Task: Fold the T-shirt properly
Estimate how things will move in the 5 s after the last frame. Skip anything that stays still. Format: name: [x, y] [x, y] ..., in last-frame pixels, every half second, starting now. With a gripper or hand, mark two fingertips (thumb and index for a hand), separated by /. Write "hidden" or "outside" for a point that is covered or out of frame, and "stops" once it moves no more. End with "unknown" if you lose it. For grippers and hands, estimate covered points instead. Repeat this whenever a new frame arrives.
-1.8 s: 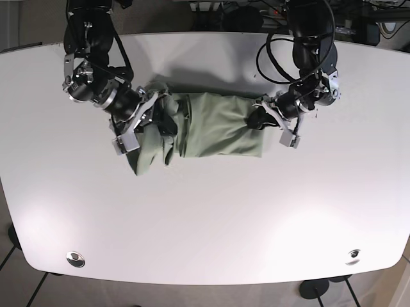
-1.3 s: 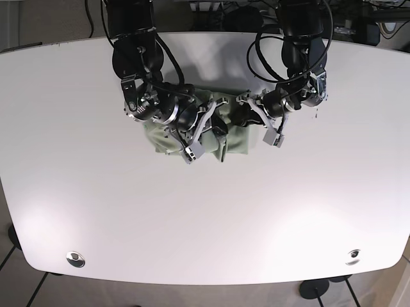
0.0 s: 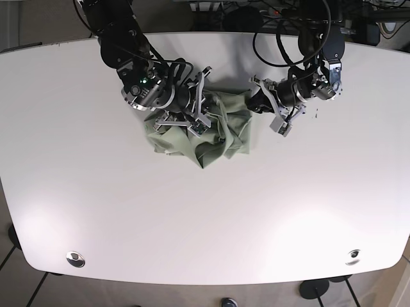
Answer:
green polo shirt: [202, 125] [206, 123] [206, 119] [205, 118] [205, 117] [210, 115] [217, 112] [221, 110] [221, 110] [223, 119] [238, 135]
robot's left gripper: [256, 114]/[254, 113] [248, 113]/[246, 112] [316, 110]/[314, 109] [271, 126]/[267, 124] [279, 127]/[260, 123] [257, 121]/[254, 120] [256, 125]/[255, 124] [296, 118]/[277, 115] [261, 96]/[258, 94] [268, 151]/[262, 150] [268, 212]/[249, 207]
robot's right gripper: [206, 110]/[204, 112] [252, 114]/[251, 115] [248, 130]/[226, 146] [234, 147]/[218, 156] [228, 152]/[226, 153] [227, 150]/[203, 161] [220, 159]/[218, 160] [232, 154]/[211, 165] [178, 149]/[174, 151] [171, 132]/[167, 133] [206, 111]/[202, 113]

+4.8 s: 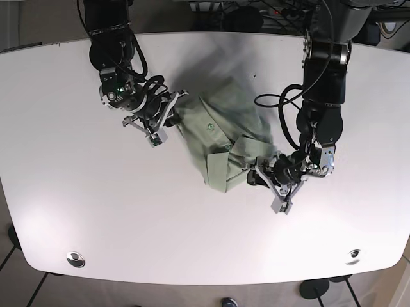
green polo shirt: [225, 133] [253, 138] [252, 139] [315, 125] [378, 110] [403, 104] [403, 104] [402, 104] [391, 217] [388, 270] hidden
orange T-shirt: hidden hidden hidden hidden [247, 286] [241, 261] [233, 220] [224, 179] [224, 179] [234, 195] [215, 253]
human hand: outside outside outside outside outside outside outside [400, 156]/[409, 141] [398, 253]/[407, 246] [393, 279]/[404, 284] outside
robot's left gripper: [267, 188]/[254, 186] [277, 195]/[256, 192] [267, 145]/[246, 141] [391, 123]/[375, 120] outside [332, 165]/[311, 154] [302, 144]/[281, 134] [360, 129]/[345, 127] [359, 128]/[344, 126] [351, 132]/[336, 129] [321, 145]/[297, 137]
robot's right gripper: [177, 123]/[173, 124] [218, 114]/[215, 116] [195, 129]/[191, 131] [195, 134]/[191, 136] [196, 142]/[192, 144] [181, 132]/[177, 134] [199, 159]/[172, 172] [271, 129]/[257, 153] [263, 133]/[254, 149] [249, 233]/[246, 236] outside

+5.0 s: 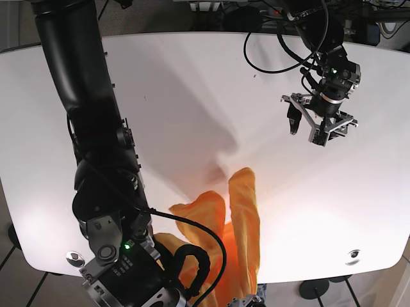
orange T-shirt: [215, 253] [217, 241] [216, 237] [214, 239] [211, 239] [207, 233] [211, 221] [227, 199] [228, 150] [231, 131] [231, 131]
robot's left gripper: [321, 145]/[297, 137] [272, 169]/[248, 155] [264, 150]/[240, 136] [221, 154]/[200, 139] [212, 162]/[189, 150] [223, 165]/[223, 164] [392, 285]/[391, 285] [388, 214]/[388, 213] [381, 107]/[381, 107] [379, 98]/[379, 98] [376, 100]/[375, 100]
robot's right gripper: outside outside outside outside outside outside outside [113, 228]/[110, 228] [130, 118]/[128, 117] [165, 115]/[132, 122] [195, 140]/[163, 158]

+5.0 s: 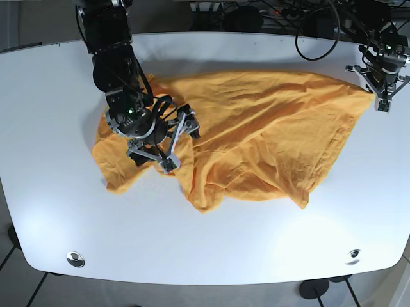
orange T-shirt: [231, 131] [231, 131] [219, 182] [207, 233] [217, 213] [233, 176] [241, 151] [239, 144] [237, 139] stops
robot's left gripper: [376, 100]/[375, 100] [373, 102]/[372, 101] [383, 144]/[382, 144] [351, 292]/[351, 292] outside [373, 128]/[372, 127] [370, 68]/[370, 68] [375, 97]/[355, 93] [389, 127]/[369, 125] [378, 177]/[352, 191] [355, 183]/[331, 190]
robot's right gripper: [195, 140]/[163, 158] [193, 157]/[180, 161] [158, 182]/[157, 183] [128, 283]/[127, 284] outside [137, 144]/[136, 144] [128, 93]/[127, 93] [129, 111]/[101, 116] [117, 172]/[96, 165] [125, 172]/[124, 171] [125, 171]/[124, 171]

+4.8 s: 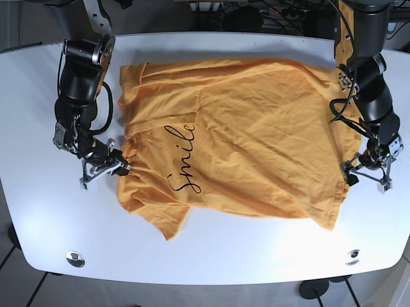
orange T-shirt: [237, 139] [237, 139] [234, 158] [227, 255] [219, 239] [221, 168] [225, 138] [225, 133] [223, 125] [220, 116] [220, 116]
robot's left gripper: [374, 174]/[350, 186] [339, 192]/[322, 196] [337, 207]/[337, 207] outside [359, 264]/[358, 264] [361, 135]/[361, 135] [375, 100]/[363, 98] [393, 102]/[369, 99] [371, 79]/[367, 78] [380, 70]/[363, 66] [386, 153]/[362, 149]
robot's right gripper: [124, 171]/[123, 171] [125, 171]/[124, 170] [123, 177]/[121, 177] outside [75, 258]/[73, 258] [101, 114]/[100, 114] [107, 80]/[102, 80] [116, 83]/[93, 87] [116, 68]/[108, 68] [108, 53]/[98, 55] [100, 143]/[82, 143]

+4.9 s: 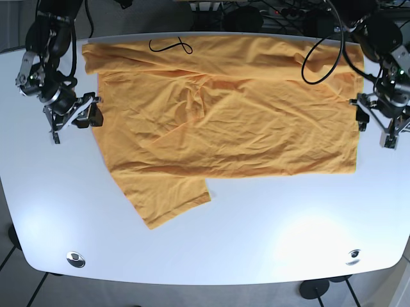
orange T-shirt: [220, 116] [220, 116] [222, 115] [222, 115] [223, 113] [221, 101] [220, 88] [220, 82] [222, 80] stops
robot's left gripper: [390, 138]/[366, 134] [366, 191]/[343, 189] [376, 181]/[356, 187] [348, 174]/[348, 174] [352, 174]/[352, 174] [371, 127]/[371, 127] [379, 113]/[359, 109] [354, 97]/[339, 91] [351, 96]/[338, 91] stops
robot's right gripper: [99, 125]/[88, 126] [115, 186]/[98, 184] [134, 178]/[132, 177] [134, 177]/[133, 177] [109, 182]/[107, 182] [100, 115]/[98, 116] [109, 105]/[81, 107] [139, 134]/[113, 137] [136, 135]/[135, 136] [103, 94]/[98, 94] [138, 89]/[122, 93]

